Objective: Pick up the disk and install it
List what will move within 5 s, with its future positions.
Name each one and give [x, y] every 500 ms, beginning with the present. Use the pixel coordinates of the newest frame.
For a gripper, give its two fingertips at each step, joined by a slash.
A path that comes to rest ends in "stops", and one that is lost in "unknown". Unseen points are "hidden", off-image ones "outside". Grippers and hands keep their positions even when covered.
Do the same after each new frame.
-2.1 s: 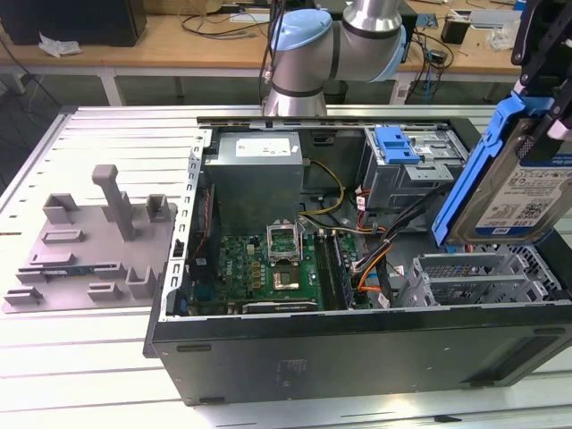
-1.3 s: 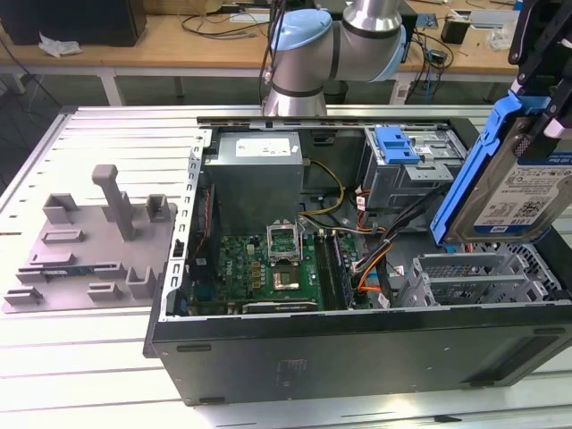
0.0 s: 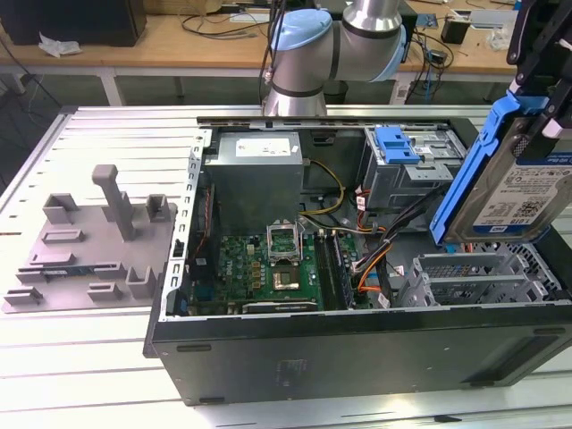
hard disk in blue caddy: [533, 173] [532, 173] [532, 174] [532, 175] [532, 176] [531, 178] [531, 179] [530, 181] [529, 183] stops
gripper: [508, 132]/[524, 154] [507, 132]/[524, 154] [506, 133]/[524, 155] [505, 134]/[523, 156] [505, 136]/[522, 158] [505, 138]/[523, 160] [505, 140]/[523, 162] [505, 141]/[522, 164] [504, 143]/[521, 166] [503, 146]/[520, 168] [502, 148]/[519, 170]

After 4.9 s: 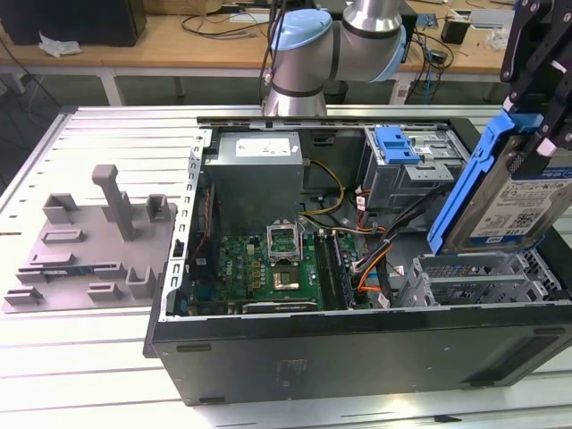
hard disk in blue caddy: [527, 186] [527, 188] [526, 190] [525, 191] [524, 193] [523, 195] [523, 196] [522, 198] stops
gripper: [502, 147]/[520, 169] [502, 150]/[519, 172] [501, 152]/[517, 174] [500, 153]/[516, 176] [499, 155]/[515, 178] [498, 157]/[515, 180] [498, 159]/[514, 182] [497, 161]/[514, 183] [497, 162]/[513, 185] stops

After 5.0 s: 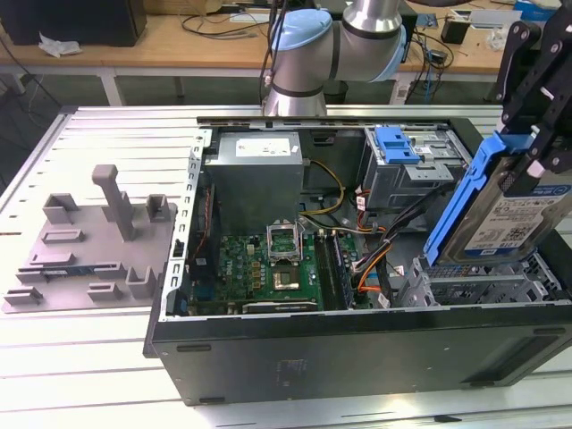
hard disk in blue caddy: [520, 202] [519, 203] [518, 204] [517, 206] [516, 208] [515, 209] [514, 211] [513, 213] [511, 214] stops
gripper: [496, 165]/[511, 188] [495, 166]/[511, 189] [494, 168]/[510, 191] [494, 170]/[509, 192] [493, 172]/[508, 194] [492, 173]/[507, 196] [491, 175]/[506, 197] [491, 176]/[505, 199] [490, 178]/[505, 200] stops

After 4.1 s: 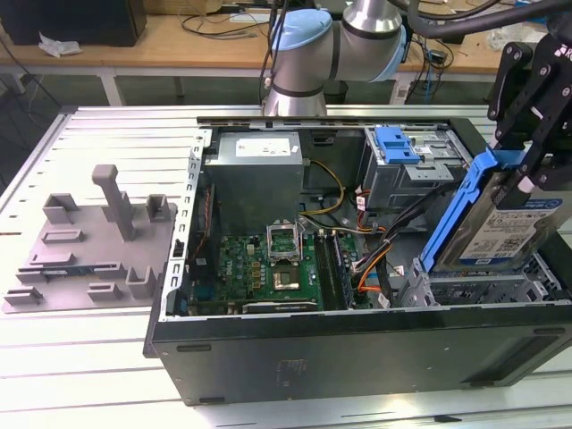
hard disk in blue caddy: [511, 214] [510, 216] [509, 218] [509, 220] [507, 222] [506, 224] [504, 226] [502, 228] [500, 231] [499, 233] [497, 236]
gripper: [490, 178]/[504, 201] [489, 180]/[503, 203] [488, 182]/[502, 204] [487, 184]/[500, 207] [485, 187]/[499, 210] [484, 189]/[497, 212] [482, 192]/[495, 215] [481, 195]/[494, 217] [479, 198]/[492, 220] [478, 200]/[490, 223] [476, 204]/[488, 226]

